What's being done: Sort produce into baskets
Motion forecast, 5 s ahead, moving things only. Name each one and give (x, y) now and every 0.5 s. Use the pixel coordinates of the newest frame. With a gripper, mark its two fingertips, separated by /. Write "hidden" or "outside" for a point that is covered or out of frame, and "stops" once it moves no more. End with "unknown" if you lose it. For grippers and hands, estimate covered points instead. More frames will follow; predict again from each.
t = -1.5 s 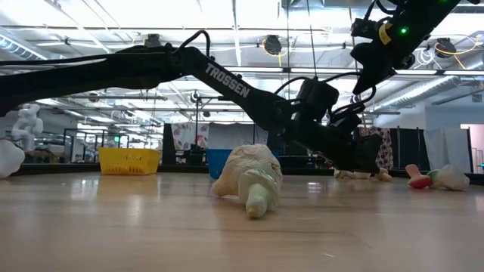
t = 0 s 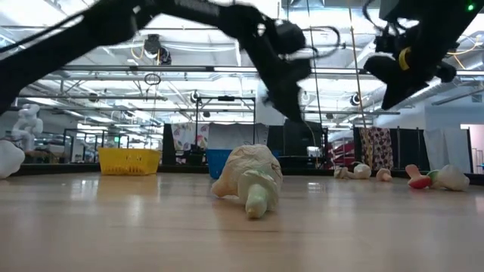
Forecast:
robot's left gripper: (299, 125)/(302, 124) (243, 75)/(244, 73) (231, 88)/(231, 85) (200, 56)/(200, 53) (184, 21)/(185, 17) (184, 31)/(184, 27) (183, 35)/(183, 30) (178, 55)/(178, 51) (169, 54)/(169, 49) (159, 44)/(159, 39) (159, 44)/(159, 40)
robot's right gripper: (383, 109)/(383, 109) (390, 134)/(390, 134) (382, 160)/(382, 160) (374, 167)/(377, 167) (369, 168)/(383, 167) (378, 187)/(392, 184) (377, 183)/(379, 183) (273, 119)/(276, 120) (233, 135)/(240, 137) (251, 137)/(259, 138) (311, 143)/(319, 142)

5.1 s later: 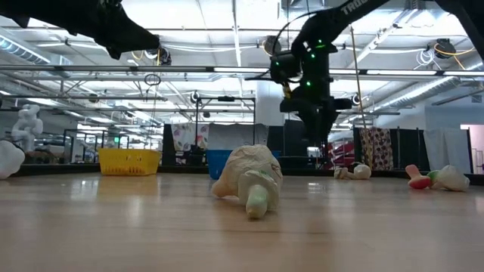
red-capped mushroom: (418, 178) (418, 178) (418, 178) (418, 178) (403, 172) (329, 143) (254, 114) (244, 113) hidden hidden hidden
robot's left gripper: (159, 45)/(159, 41) (159, 45)/(159, 41) (156, 53)/(156, 49) (155, 53)/(155, 49) (155, 53)/(155, 49) (155, 54)/(155, 50) (155, 54)/(155, 50) (154, 56)/(154, 53) (154, 56)/(154, 53) (154, 56)/(154, 52) (144, 93)/(144, 91)
robot's right gripper: (314, 144)/(322, 143) (317, 145)/(328, 144) (371, 132)/(377, 127) (402, 160)/(403, 151) (422, 180)/(425, 172) (385, 161)/(385, 161) (248, 105)/(248, 105) (242, 109)/(244, 110) (236, 109)/(242, 111) (220, 98)/(221, 103) (232, 142)/(231, 141)

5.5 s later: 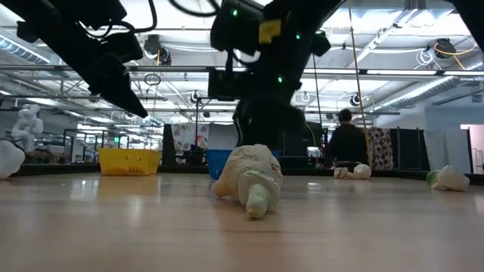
beige mushroom: hidden hidden hidden (231, 130) (244, 128) hidden hidden hidden hidden hidden hidden
robot's left gripper: (146, 116)/(146, 116) (146, 116)/(146, 116) (146, 116)/(146, 116) (146, 116)/(146, 116) (147, 116)/(146, 116) (163, 98)/(162, 95) (148, 61)/(145, 55) (139, 29)/(132, 21) (154, 43)/(147, 38) (161, 52)/(155, 48) (169, 56)/(163, 52)
robot's right gripper: (234, 175)/(233, 171) (235, 189)/(235, 184) (230, 168)/(230, 168) (223, 133)/(223, 133) (239, 135)/(239, 135) (239, 136)/(241, 135) (247, 130)/(249, 131) (254, 98)/(246, 103) (254, 116)/(222, 111) (283, 184)/(239, 168) (276, 208)/(233, 189)

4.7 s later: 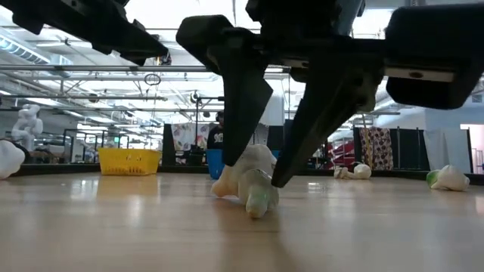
pale green mushroom: (258, 193) (245, 195) (246, 196) (227, 154) (223, 105) (238, 120) hidden hidden hidden hidden hidden
robot's left gripper: (167, 52)/(161, 48) (164, 68)/(159, 65) (166, 70)/(161, 67) (166, 70)/(161, 68) (155, 113)/(154, 112) (154, 114)/(153, 113) (162, 110)/(160, 109) (172, 86)/(168, 84) (167, 96)/(162, 94) (170, 88)/(166, 86) (173, 93)/(169, 91)
robot's right gripper: (275, 183)/(232, 164) (282, 224)/(238, 204) (268, 221)/(231, 204) (242, 198)/(232, 193) (221, 88)/(218, 88) (237, 128)/(237, 127) (246, 139)/(247, 138) (301, 139)/(302, 141) (314, 97)/(313, 98) (325, 126)/(329, 124) (332, 156)/(343, 154)

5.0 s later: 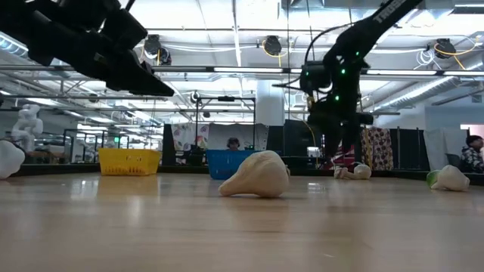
off-white mushroom: (347, 174) (346, 174) (350, 174) (350, 175) (333, 165) (293, 143) (263, 130) hidden hidden hidden hidden
robot's left gripper: (173, 93)/(169, 91) (172, 97)/(169, 96) (171, 99)/(168, 98) (171, 100)/(168, 99) (171, 100)/(168, 99) (169, 103)/(166, 102) (170, 103)/(166, 101) (170, 102)/(167, 101) (169, 103)/(166, 102) (167, 106)/(164, 105) (166, 108)/(163, 107)
robot's right gripper: (332, 156)/(343, 154) (337, 176)/(348, 173) (340, 177)/(352, 176) (343, 178)/(356, 175) (347, 177)/(351, 176) (309, 153)/(309, 153) (263, 127)/(263, 127) (256, 139)/(262, 140) (306, 151)/(315, 150) (325, 161)/(338, 159) (346, 156)/(355, 155)

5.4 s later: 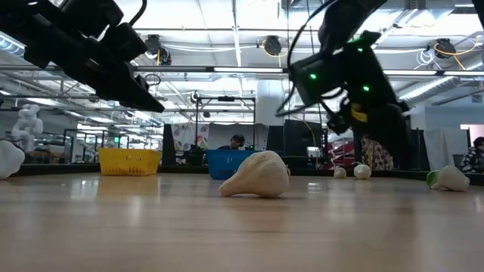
orange-pink mushroom: hidden hidden hidden hidden hidden hidden (374, 101) (285, 103) (244, 121) hidden hidden
robot's left gripper: (163, 110)/(159, 108) (163, 109)/(160, 106) (163, 108)/(160, 106) (167, 110)/(164, 108) (171, 117)/(168, 116) (172, 117)/(168, 115) (172, 117)/(168, 115) (173, 116)/(169, 115) (173, 119)/(170, 118) (172, 125)/(170, 125) (170, 127)/(168, 127)
robot's right gripper: (408, 168)/(410, 161) (452, 132)/(462, 127) outside outside outside outside (424, 114)/(424, 114) (237, 92)/(237, 92) (239, 123)/(239, 123) (240, 127)/(240, 127) (270, 130)/(273, 130)

